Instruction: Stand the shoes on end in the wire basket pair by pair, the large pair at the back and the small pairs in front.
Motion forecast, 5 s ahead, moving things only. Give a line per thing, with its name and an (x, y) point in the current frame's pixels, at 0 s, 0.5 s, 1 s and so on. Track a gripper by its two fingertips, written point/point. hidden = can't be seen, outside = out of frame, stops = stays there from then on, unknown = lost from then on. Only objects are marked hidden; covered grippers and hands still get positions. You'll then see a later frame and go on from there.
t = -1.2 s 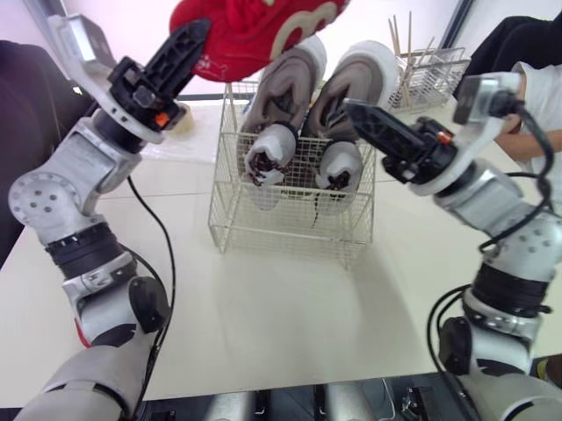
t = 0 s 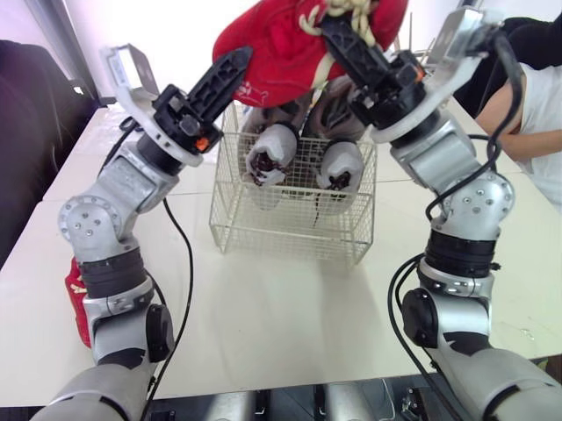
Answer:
small red shoe: (309, 40) (347, 85) (352, 172) (348, 198) (340, 203) (325, 201) (310, 203) stops
small red shoe: (98, 304) (95, 304) (94, 304) (94, 304) (94, 304) (94, 304) (94, 304) (94, 304) (95, 304) (96, 283) (160, 221)
left gripper: (250, 48)/(243, 52) (228, 142)/(214, 131) (217, 182)/(200, 161) (217, 185)/(199, 163) (217, 185)/(197, 164) (205, 189)/(183, 169) (160, 212)/(137, 194) (98, 261)/(87, 254) (92, 278)/(87, 271) (94, 265)/(89, 255) (155, 203)/(152, 191)
right gripper: (321, 20)/(330, 31) (346, 86)/(354, 80) (359, 175)/(360, 150) (358, 201)/(354, 172) (360, 208)/(352, 172) (364, 198)/(351, 146) (347, 167)/(332, 98) (324, 186)/(304, 114) (322, 190)/(303, 118) (318, 183)/(304, 111) (321, 174)/(307, 102)

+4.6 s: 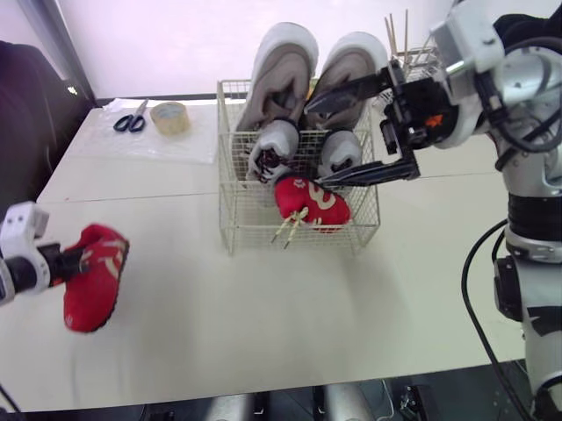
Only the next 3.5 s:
small red shoe: (312, 203) (311, 203) (313, 203) (319, 203) (324, 203) (329, 203) (336, 203) (341, 201)
small red shoe: (96, 278) (176, 207) (226, 165) (237, 172) (256, 184) (272, 193) (280, 195) (292, 199)
left gripper: (94, 261)/(89, 250) (170, 188)/(168, 177) (215, 150)/(213, 137) (223, 164)/(217, 150) (244, 179)/(239, 164) (264, 191)/(257, 175) (274, 197)/(265, 175) (290, 226)/(266, 192)
right gripper: (317, 182)/(304, 109) (321, 172)/(308, 101) (324, 166)/(312, 94) (322, 165)/(314, 93) (319, 167)/(312, 94) (317, 168)/(310, 96) (318, 169)/(312, 98) (320, 169)/(316, 97)

